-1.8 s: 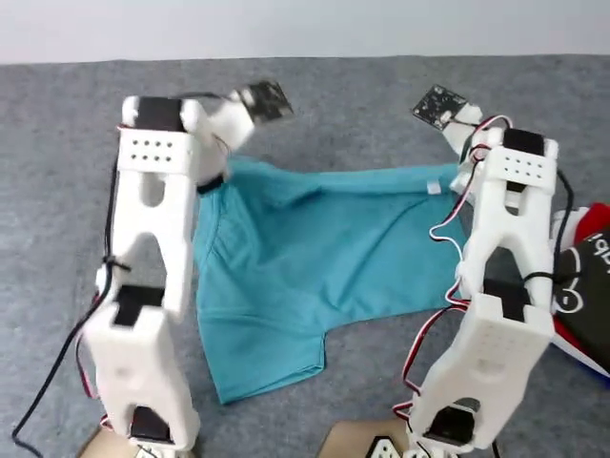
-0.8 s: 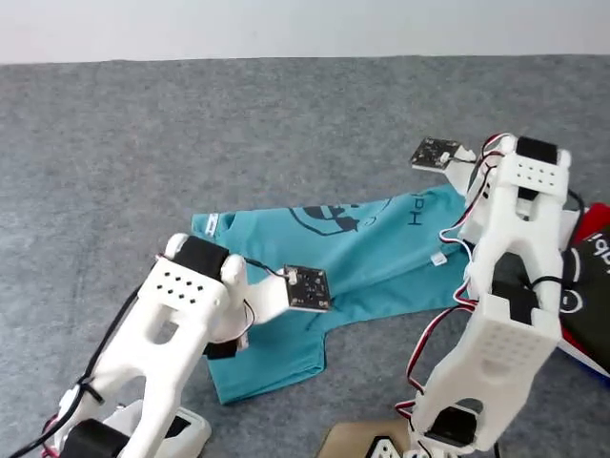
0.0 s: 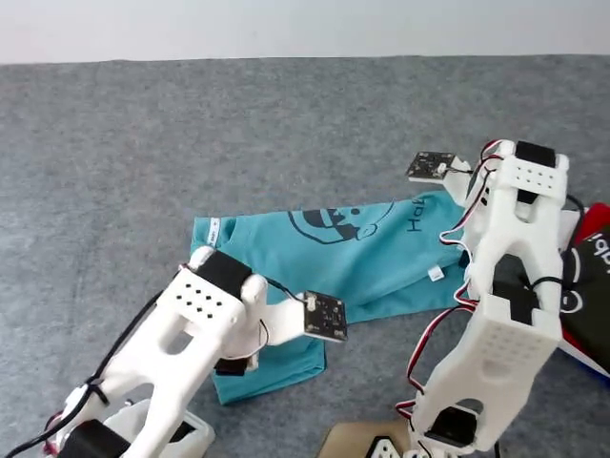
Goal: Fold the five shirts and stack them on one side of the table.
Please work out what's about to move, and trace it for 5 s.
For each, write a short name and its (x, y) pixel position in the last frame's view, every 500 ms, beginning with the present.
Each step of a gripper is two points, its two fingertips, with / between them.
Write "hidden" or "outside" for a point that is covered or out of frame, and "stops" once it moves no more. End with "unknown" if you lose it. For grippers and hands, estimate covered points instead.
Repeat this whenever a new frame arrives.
left gripper: (228, 355)/(225, 362) (226, 348)/(219, 379) (207, 317)/(214, 342) (189, 286)/(210, 305) (188, 289)/(209, 308) (188, 285)/(209, 304) (187, 270)/(209, 284) (190, 243)/(211, 249) (202, 250)/(221, 254) (202, 256)/(213, 260) (197, 257)/(204, 260)
right gripper: (464, 254)/(467, 260) (467, 246)/(471, 269) (450, 238)/(459, 258) (433, 229)/(447, 246) (433, 261)/(443, 277) (436, 265)/(445, 283) (428, 235)/(442, 251) (426, 208)/(446, 219) (426, 206)/(446, 217) (434, 205)/(448, 213) (457, 207)/(465, 211)

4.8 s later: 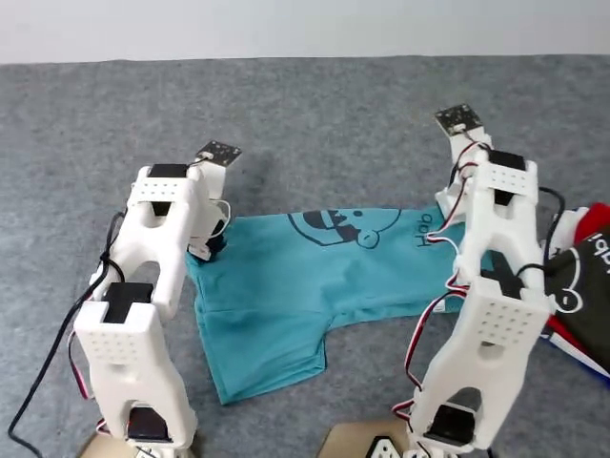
left gripper: (197, 259)/(204, 261) (197, 254)/(204, 257) (201, 258)/(208, 261) (203, 253)/(209, 257) (204, 247)/(210, 251) (203, 255)/(215, 260) (126, 252)/(147, 254) (38, 270)/(61, 266) (30, 288)/(50, 284) (26, 290)/(45, 285) (16, 293)/(34, 288)
right gripper: (446, 213)/(455, 217) (474, 199)/(480, 202) (447, 205)/(454, 208) (450, 201)/(457, 204) (461, 194)/(468, 197) (457, 193)/(466, 205) (425, 217)/(438, 234) (363, 288)/(378, 291) (310, 367)/(324, 350) (290, 388)/(303, 368) (283, 390)/(294, 370)

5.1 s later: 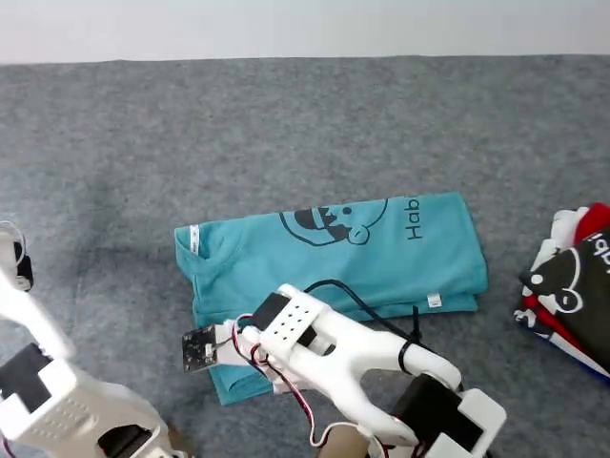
teal shirt: (319, 281) (318, 287) (324, 279) (329, 271) stops
left gripper: (13, 294)/(32, 288) (13, 294)/(32, 288) (13, 294)/(32, 288) (15, 296)/(34, 290) (16, 297)/(35, 291) (16, 297)/(35, 291) (16, 297)/(35, 291) (18, 295)/(37, 289) (27, 284)/(48, 280) (36, 273)/(58, 270) (42, 267)/(64, 265)
right gripper: (282, 390)/(293, 370) (277, 380)/(282, 374) (274, 339)/(279, 334) (269, 292)/(275, 288) (273, 258)/(284, 255) (269, 262)/(284, 260) (256, 293)/(272, 292) (253, 309)/(270, 309) (286, 269)/(304, 272) (320, 230)/(338, 234) (352, 214)/(375, 219)

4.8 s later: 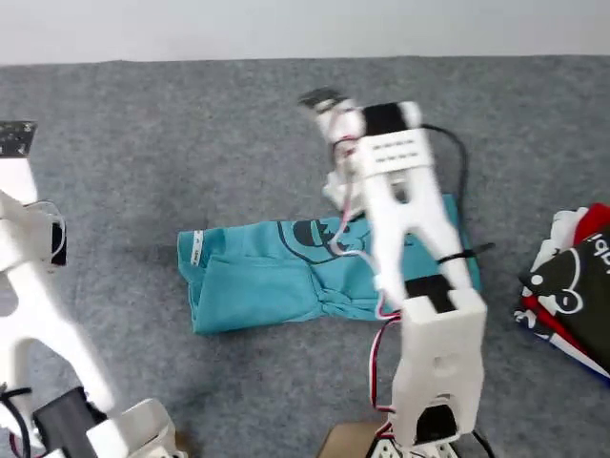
teal shirt: (330, 269) (330, 269) (330, 269) (330, 269) (338, 264) (325, 261) (308, 265) (291, 269) (274, 273) stops
right gripper: (340, 206)/(358, 212) (369, 227)/(400, 229) (398, 247)/(442, 246) (422, 260)/(458, 254) (450, 217)/(458, 219) (388, 189)/(396, 191) (327, 217)/(335, 217) (266, 245)/(274, 243) (205, 273)/(213, 269) (245, 269)/(259, 270) (257, 275)/(276, 281)

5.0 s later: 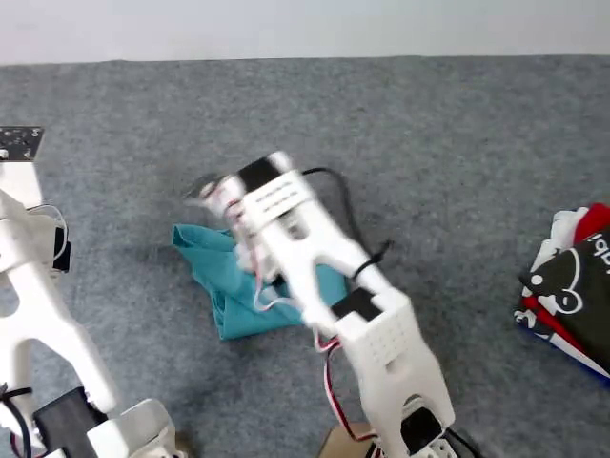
teal shirt: (270, 273) (258, 275) (258, 275) (258, 275) (258, 275) (258, 275) (252, 277) (244, 279) stops
left gripper: (45, 272)/(67, 270) (45, 272)/(67, 270) (45, 272)/(67, 270) (44, 272)/(66, 270) (16, 289)/(37, 281) (9, 329)/(27, 322) (9, 348)/(26, 341) stops
right gripper: (257, 275)/(276, 281) (224, 279)/(244, 281) (247, 284)/(267, 289) (209, 282)/(229, 283) (261, 281)/(282, 287) (254, 298)/(275, 304) (240, 297)/(261, 302) (220, 297)/(241, 302) (216, 289)/(237, 294) (208, 293)/(229, 297) (205, 281)/(225, 283)

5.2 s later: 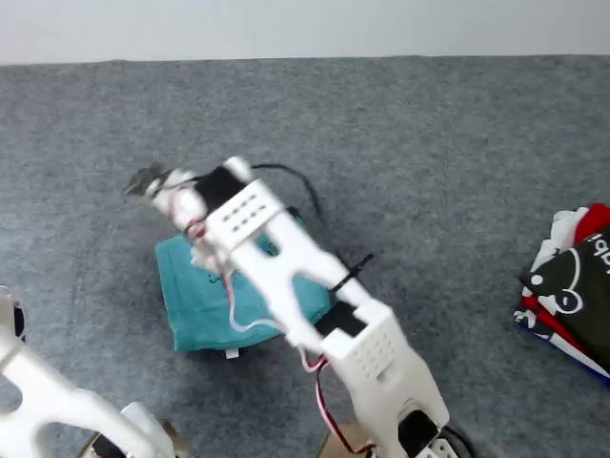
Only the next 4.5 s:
teal shirt: (242, 281) (254, 281) (254, 281) (264, 275) (272, 272) (272, 272) (273, 274) stops
right gripper: (208, 267)/(228, 269) (296, 243)/(315, 255) (288, 231)/(307, 242) (311, 212)/(324, 221) (311, 210)/(326, 219) (313, 252)/(331, 264) (320, 274)/(339, 287) (318, 269)/(342, 279) (320, 281)/(359, 274) (321, 290)/(373, 271)

